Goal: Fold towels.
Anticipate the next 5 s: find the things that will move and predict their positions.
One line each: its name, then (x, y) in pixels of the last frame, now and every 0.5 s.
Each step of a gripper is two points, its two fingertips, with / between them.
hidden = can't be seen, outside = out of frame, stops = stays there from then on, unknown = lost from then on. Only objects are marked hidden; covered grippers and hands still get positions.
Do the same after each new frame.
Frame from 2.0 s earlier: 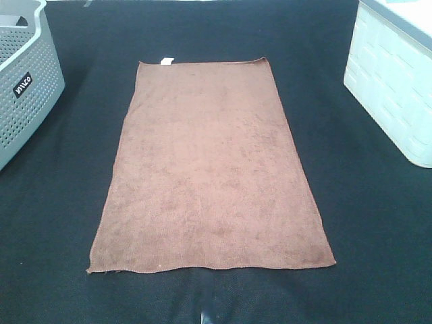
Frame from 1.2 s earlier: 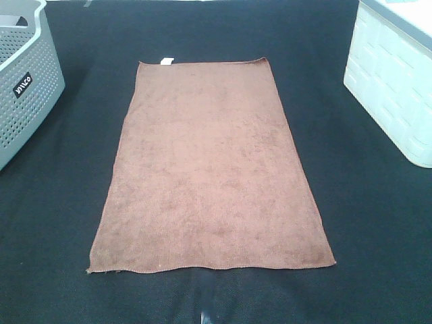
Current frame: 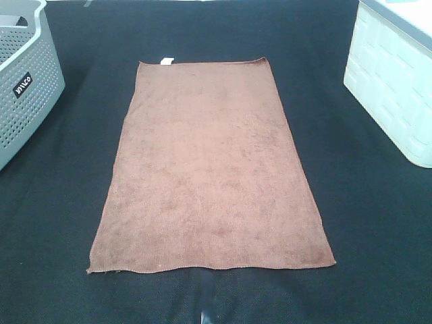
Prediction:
left gripper: outside outside outside outside outside outside (87, 204)/(46, 234) (127, 217)/(90, 242) (140, 223)/(118, 240) (130, 232)/(123, 241) (121, 236)/(117, 243)
right gripper: outside outside outside outside outside outside (357, 205)/(402, 217) (331, 217)/(372, 233) (310, 228)/(339, 239) (307, 232)/(320, 237) (313, 233)/(318, 236)

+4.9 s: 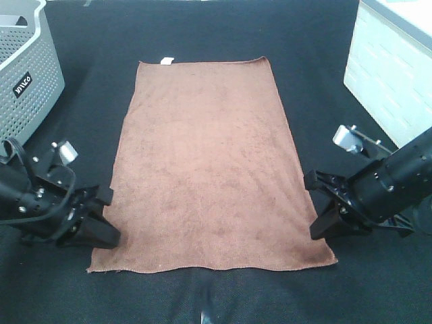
brown towel: (209, 173) (210, 174) (211, 175) (209, 180) (203, 194) (197, 208) (197, 190) (201, 145) (196, 126) (199, 118) (199, 122)
left gripper: (120, 236)/(116, 244) (123, 234)/(119, 241) (125, 232)/(122, 238) (117, 239)/(113, 245) (87, 263)/(82, 272) (58, 288)/(51, 299) (64, 239)/(58, 249) (101, 127)/(98, 133) (108, 78)/(105, 82) (128, 69)/(124, 74) (137, 79)/(115, 85)
right gripper: (311, 234)/(317, 236) (316, 233)/(322, 237) (321, 233)/(326, 237) (326, 239)/(330, 244) (331, 259)/(335, 265) (335, 278)/(339, 286) (327, 224)/(331, 232) (306, 108)/(310, 113) (284, 76)/(287, 80) (273, 71)/(278, 75) (268, 80)/(289, 85)

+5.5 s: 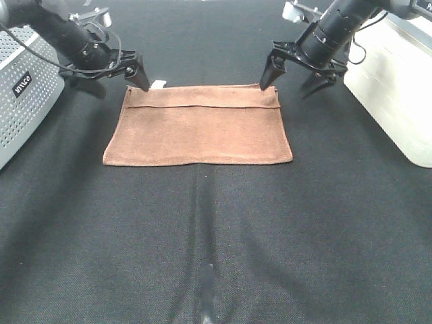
brown towel: (199, 126) (199, 126) (199, 126) (199, 126) (202, 126) (200, 142) (197, 154) (195, 134) (196, 129) stops
left gripper: (147, 90)/(105, 97) (127, 118)/(76, 129) (121, 134)/(69, 149) (138, 139)/(96, 150) (132, 151)/(128, 153) (114, 164)/(111, 167) (103, 175)/(99, 178) (110, 126)/(107, 129) (123, 109)/(104, 116) (135, 107)/(99, 118) (137, 122)/(106, 128)
right gripper: (262, 88)/(302, 96) (270, 114)/(311, 125) (272, 134)/(312, 146) (267, 140)/(297, 148) (273, 148)/(278, 150) (286, 170)/(290, 171) (291, 174)/(295, 176) (283, 126)/(287, 128) (274, 118)/(292, 124) (267, 119)/(299, 128) (267, 115)/(301, 124)

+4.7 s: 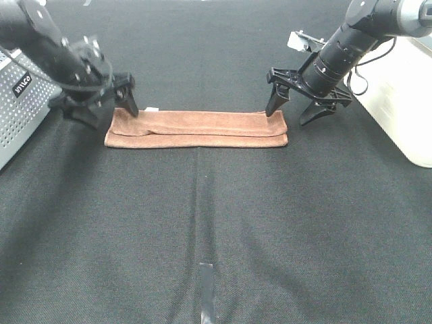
brown towel: (197, 129) (197, 129) (181, 128) (193, 126) (206, 124) (211, 124) stops
left gripper: (136, 115)/(97, 126) (136, 127)/(113, 128) (111, 116)/(107, 118) (163, 104)/(147, 111) (215, 92)/(187, 105) (209, 69)/(173, 85) (162, 37)/(124, 57) (150, 34)/(111, 54) outside outside outside
right gripper: (267, 115)/(301, 124) (267, 115)/(301, 124) (268, 115)/(302, 124) (272, 93)/(307, 103) (276, 72)/(312, 83) (248, 65)/(283, 80) (200, 69)/(230, 89) (217, 92)/(241, 112) (240, 85)/(271, 99) (260, 68)/(299, 75) (346, 51)/(391, 69)

